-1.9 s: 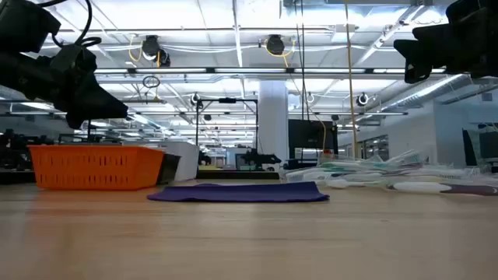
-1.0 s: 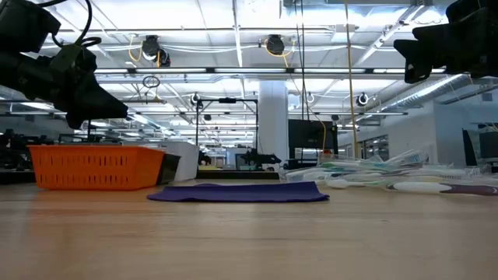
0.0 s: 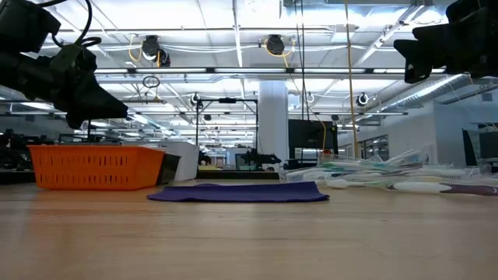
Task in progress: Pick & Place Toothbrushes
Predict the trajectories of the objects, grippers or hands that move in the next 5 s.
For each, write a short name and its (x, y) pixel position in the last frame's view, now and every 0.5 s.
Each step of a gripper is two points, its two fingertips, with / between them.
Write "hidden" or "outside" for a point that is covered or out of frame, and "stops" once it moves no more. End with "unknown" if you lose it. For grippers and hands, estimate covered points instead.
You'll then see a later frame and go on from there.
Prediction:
blue wrapped toothbrush: (333, 168) (333, 168) (333, 168) (333, 168) (333, 168) (333, 168) (321, 161) (300, 137) (289, 110) (288, 100) (290, 102)
robot's left gripper: (127, 116)/(127, 111) (127, 116)/(127, 112) (136, 92)/(135, 87) (139, 73)/(139, 68) (139, 73)/(139, 68) (139, 73)/(139, 68) (139, 73)/(139, 68) (140, 70)/(139, 63) (162, 73)/(162, 66) (229, 84)/(230, 77) (276, 103)/(281, 89)
robot's right gripper: (416, 54)/(399, 62) (416, 43)/(399, 54) (385, 82)/(380, 88) (383, 132)/(382, 132) (381, 154)/(381, 152) (378, 162)/(377, 160) (372, 153)/(372, 153) (336, 106)/(336, 106) (319, 82)/(319, 82) (318, 77)/(318, 77) (318, 76)/(318, 76)

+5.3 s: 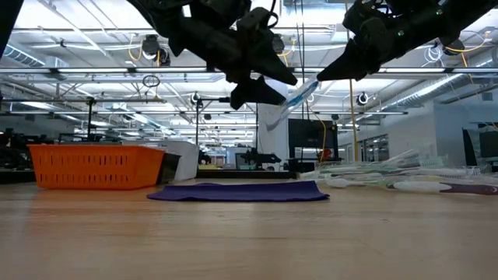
blue wrapped toothbrush: (292, 103) (289, 106) (289, 108) (273, 100) (231, 82) (172, 89) (132, 103) (101, 119) (95, 127) hidden hidden
robot's left gripper: (287, 105)/(294, 85) (297, 124)/(307, 105) (301, 115)/(301, 114) (291, 109)/(292, 108) (236, 91)/(237, 90) (174, 99)/(175, 99) (128, 111)/(130, 111) (108, 125)/(110, 125) (108, 124)/(112, 125) (109, 124)/(114, 124) (165, 104)/(169, 102)
robot's right gripper: (319, 77)/(319, 77) (318, 77)/(318, 77) (318, 78)/(318, 78) (319, 77)/(319, 79) (324, 83)/(325, 85) (327, 82)/(327, 85) (328, 80)/(327, 83) (327, 80)/(327, 83) (327, 79)/(327, 83) (328, 81)/(328, 84) (345, 110)/(347, 111)

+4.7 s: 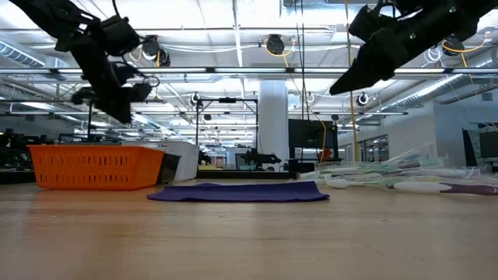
blue wrapped toothbrush: (375, 166) (375, 166) (375, 166) (375, 166) (375, 166) (355, 147) (329, 105) (303, 51) (300, 30) (302, 18) (299, 12)
pale green wrapped toothbrush: (330, 171) (330, 171) (330, 171) (330, 171) (328, 171) (315, 159) (293, 141) (263, 168) (252, 177) (246, 178) (246, 178)
robot's left gripper: (131, 122)/(135, 122) (175, 95)/(178, 92) (189, 79)/(192, 76) (208, 82)/(210, 78) (219, 87)/(221, 82) (222, 89)/(224, 85) (226, 78)/(228, 73) (235, 36)/(236, 30) (244, 5)/outside (277, 2)/outside (274, 10)/outside
robot's right gripper: (333, 91)/(333, 93) (358, 124)/(361, 124) (384, 141)/(390, 141) (403, 160)/(410, 160) (405, 165)/(408, 166) (384, 146)/(386, 147) (357, 105)/(358, 105) (327, 59)/(328, 61) (320, 27)/(320, 30) (321, 30)/(322, 33) (313, 30)/(313, 33)

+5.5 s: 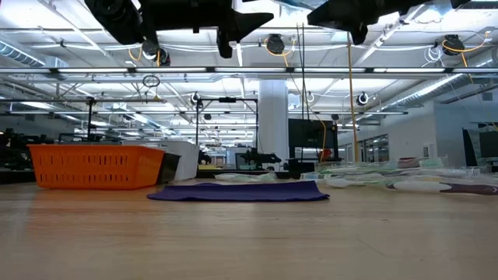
blue wrapped toothbrush: (296, 6) (294, 14) (292, 22) (282, 33) (198, 66) (151, 88) (122, 111) (100, 124) (101, 137) hidden hidden
robot's left gripper: (274, 13)/outside (273, 9)/outside (278, 2)/(278, 1) (269, 8)/(269, 7) (199, 41)/(200, 41) (159, 67)/(159, 67) (135, 89)/(136, 90) (113, 106)/(113, 107) (109, 118)/(113, 119) (111, 118)/(126, 121) (145, 111)/(159, 109)
robot's right gripper: (308, 21)/(308, 22) (298, 36)/(298, 36) (300, 36)/(300, 39) (306, 53)/(307, 58) (312, 65)/(313, 71) (323, 89)/(324, 93) (323, 90)/(324, 94) (323, 90)/(324, 94) (323, 90)/(324, 94) (323, 90)/(324, 94) (299, 117)/(303, 119)

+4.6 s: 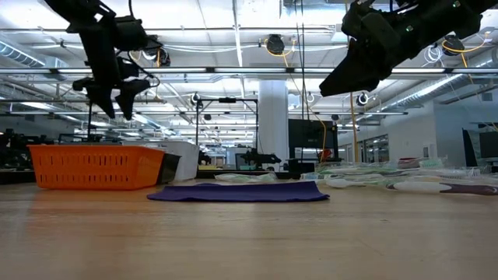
pale green wrapped toothbrush: (246, 178) (246, 178) (246, 178) (246, 178) (245, 178) (243, 172) (238, 107) (238, 57) (240, 40) (241, 42) (216, 65)
robot's left gripper: (117, 118)/(133, 119) (148, 110)/(161, 107) (162, 103)/(175, 98) (166, 101)/(178, 95) (166, 101)/(178, 95) (166, 101)/(178, 95) (175, 95)/(186, 87) (215, 40)/(220, 23) (238, 37)/(243, 19) (243, 33)/(243, 32) (230, 42)/(230, 42)
robot's right gripper: (321, 88)/(322, 93) (294, 124)/(299, 126) (273, 157)/(278, 157) (268, 174)/(274, 172) (269, 180)/(273, 178) (273, 176)/(273, 176) (269, 109)/(269, 109) (271, 60)/(271, 60) (268, 49)/(268, 49) (269, 53)/(269, 53) (272, 72)/(276, 74)

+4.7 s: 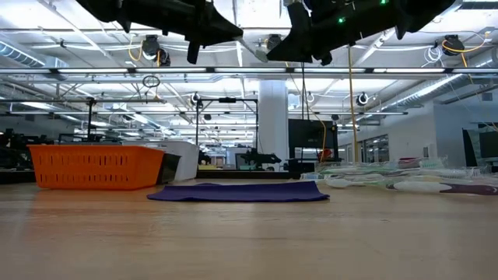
pale green wrapped toothbrush: (242, 43) (199, 79) (167, 110) (153, 130) (145, 138) hidden hidden hidden hidden hidden hidden
green wrapped toothbrush: (370, 173) (370, 173) (370, 173) (370, 173) (370, 173) (370, 173) (370, 173) (371, 173) (372, 174) (371, 173) (366, 160)
robot's left gripper: (242, 35)/(243, 35) (204, 68)/(204, 68) (165, 101)/(166, 101) (160, 121)/(160, 121) (152, 131)/(152, 131) (150, 138)/(155, 138) (152, 133)/(163, 135) (192, 109)/(201, 106) (212, 93)/(220, 86) (220, 83)/(227, 74) (221, 81)/(228, 73)
robot's right gripper: (269, 57)/(270, 58) (275, 82)/(280, 83) (277, 85)/(282, 87) (277, 85)/(282, 87) (277, 85)/(282, 87) (280, 90)/(284, 91) (295, 113)/(299, 113) (336, 146)/(337, 144) (364, 164)/(363, 161) (378, 175)/(377, 173) (362, 152)/(362, 152)

